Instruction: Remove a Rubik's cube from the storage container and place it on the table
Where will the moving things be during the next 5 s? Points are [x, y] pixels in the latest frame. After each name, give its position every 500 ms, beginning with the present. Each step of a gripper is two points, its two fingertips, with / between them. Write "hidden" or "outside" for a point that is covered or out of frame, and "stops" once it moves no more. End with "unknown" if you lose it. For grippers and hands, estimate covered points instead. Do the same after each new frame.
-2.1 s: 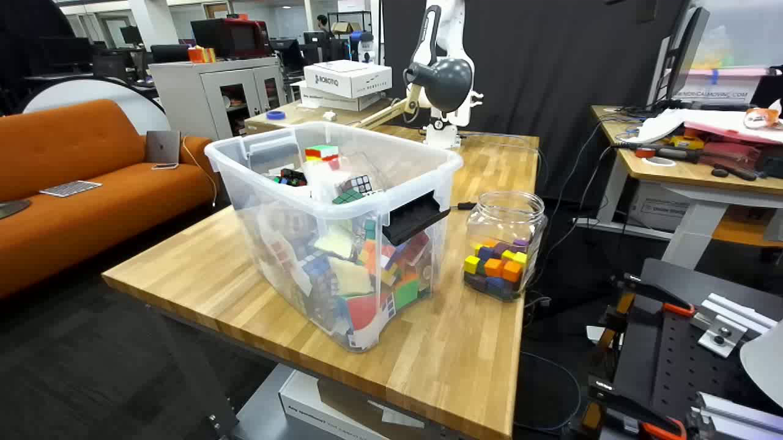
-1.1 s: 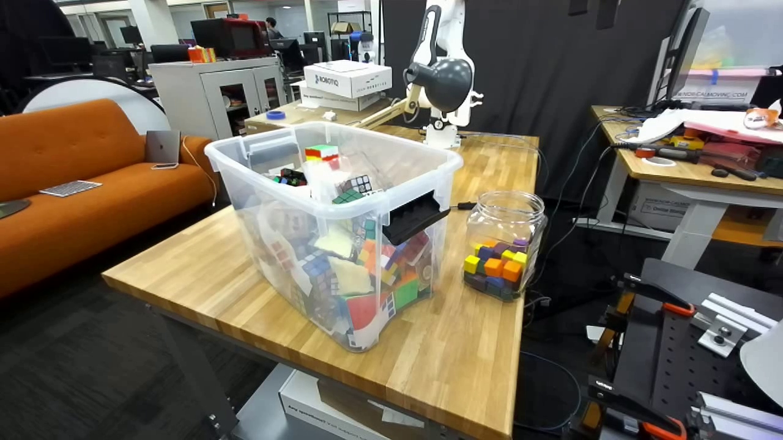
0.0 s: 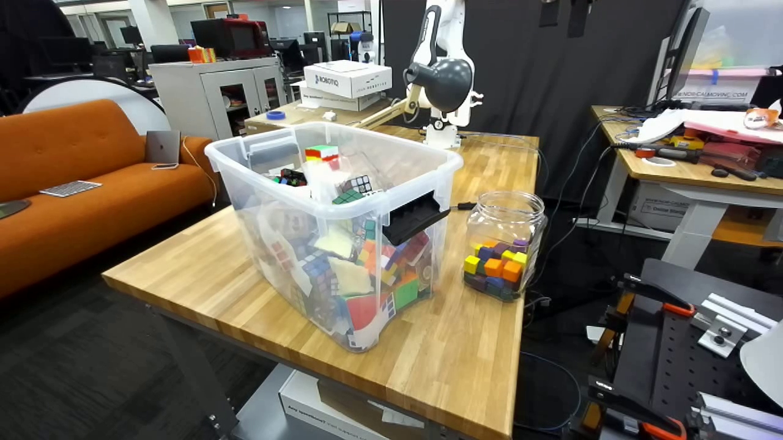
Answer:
gripper: [573, 35]/[549, 26] [480, 37]/[451, 33] [458, 49]/[427, 46] [456, 45]/[424, 46] [407, 53]/[374, 62] [368, 88]/[335, 103] [366, 94]/[332, 109] [366, 95]/[333, 111] [369, 144]/[340, 164] [369, 174]/[342, 196] [372, 186]/[346, 208]

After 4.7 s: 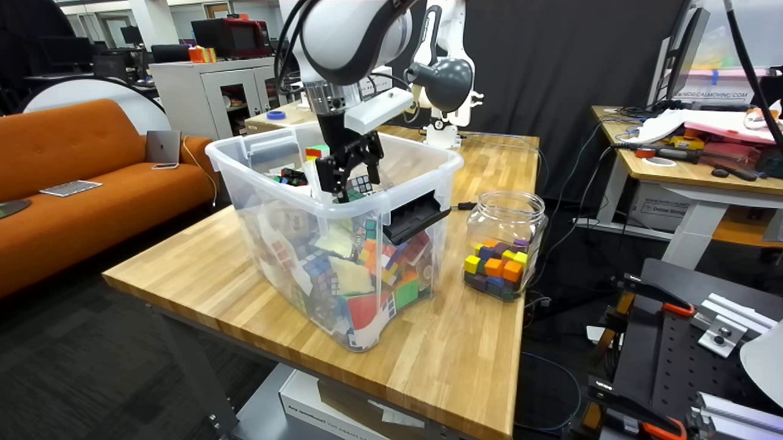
green, red and yellow Rubik's cube: [350, 207] [350, 207] [350, 207] [350, 207] [350, 207] [350, 207] [349, 206] [345, 199] [325, 142] [329, 80] [368, 92]
gripper: [372, 183]/[346, 205] [371, 186]/[345, 208] [367, 193]/[340, 214] [371, 187]/[345, 207] [367, 192]/[340, 211] [362, 196]/[334, 213] [354, 201]/[336, 211] [348, 192]/[335, 198] [323, 129]/[309, 133] [336, 63]/[321, 65] [399, 56]/[384, 59]

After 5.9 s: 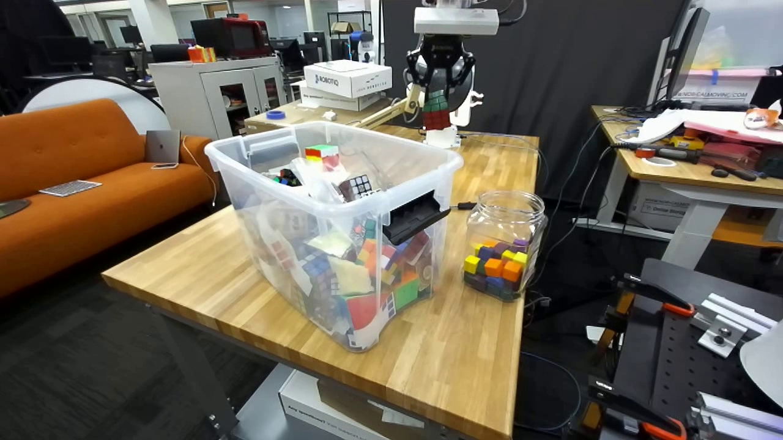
green, red and yellow Rubik's cube: [436, 112] [451, 125] [466, 137] [479, 151] [485, 174] [488, 195] [479, 206] [472, 206] [469, 205] stops
gripper: [443, 102]/[427, 102] [443, 102]/[427, 102] [466, 116]/[450, 114] [492, 148]/[478, 144] [499, 174]/[486, 170] [499, 189]/[486, 185] [489, 201]/[477, 198] [485, 204]/[473, 200] [481, 186]/[456, 178] [477, 164]/[449, 154] [494, 106]/[457, 95]

